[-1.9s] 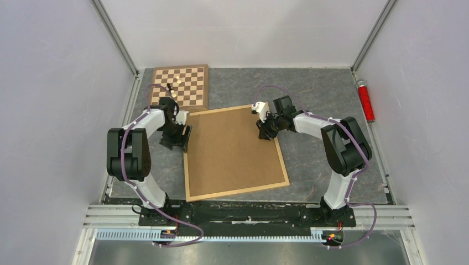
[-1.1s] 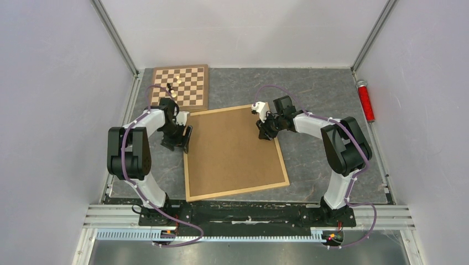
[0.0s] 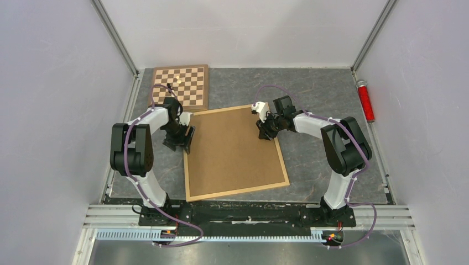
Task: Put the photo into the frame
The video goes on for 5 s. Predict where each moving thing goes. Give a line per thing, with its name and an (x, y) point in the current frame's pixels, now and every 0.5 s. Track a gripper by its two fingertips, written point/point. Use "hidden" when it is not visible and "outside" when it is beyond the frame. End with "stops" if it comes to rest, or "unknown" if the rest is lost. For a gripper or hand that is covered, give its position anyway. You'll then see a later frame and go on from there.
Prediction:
robot's left gripper: (177, 150)/(190, 152) (178, 148)/(190, 150) (176, 148)/(189, 150) (175, 148)/(188, 150) (175, 151)/(186, 155) (175, 165)/(185, 174) (180, 166)/(188, 177) (181, 169)/(189, 180) stops

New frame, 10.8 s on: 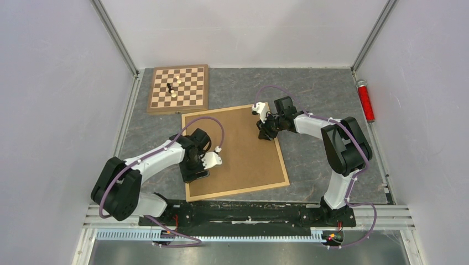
robot's left gripper: (187, 170)/(190, 183) (187, 170)/(190, 183) (187, 170)/(190, 183) (187, 171)/(190, 183) (187, 170)/(190, 183) (190, 170)/(194, 182) (195, 166)/(199, 179) (191, 158)/(197, 169) (185, 167)/(191, 178) (184, 172)/(189, 183) (185, 172)/(190, 183)

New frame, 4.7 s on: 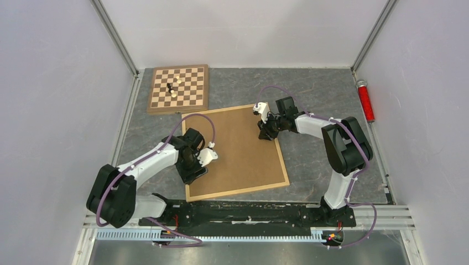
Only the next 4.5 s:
robot's left gripper: (185, 172)/(190, 183) (185, 172)/(190, 183) (185, 172)/(190, 183) (187, 171)/(191, 183) (187, 171)/(192, 182) (189, 170)/(193, 181) (197, 167)/(202, 178) (196, 150)/(204, 159) (195, 145)/(202, 152) (183, 167)/(189, 176)
robot's right gripper: (260, 138)/(261, 135) (260, 138)/(261, 135) (260, 138)/(261, 135) (260, 138)/(261, 135) (260, 138)/(261, 135) (260, 138)/(261, 135) (260, 138)/(261, 135) (260, 141)/(261, 137) (262, 152)/(264, 145) (262, 155)/(263, 148)

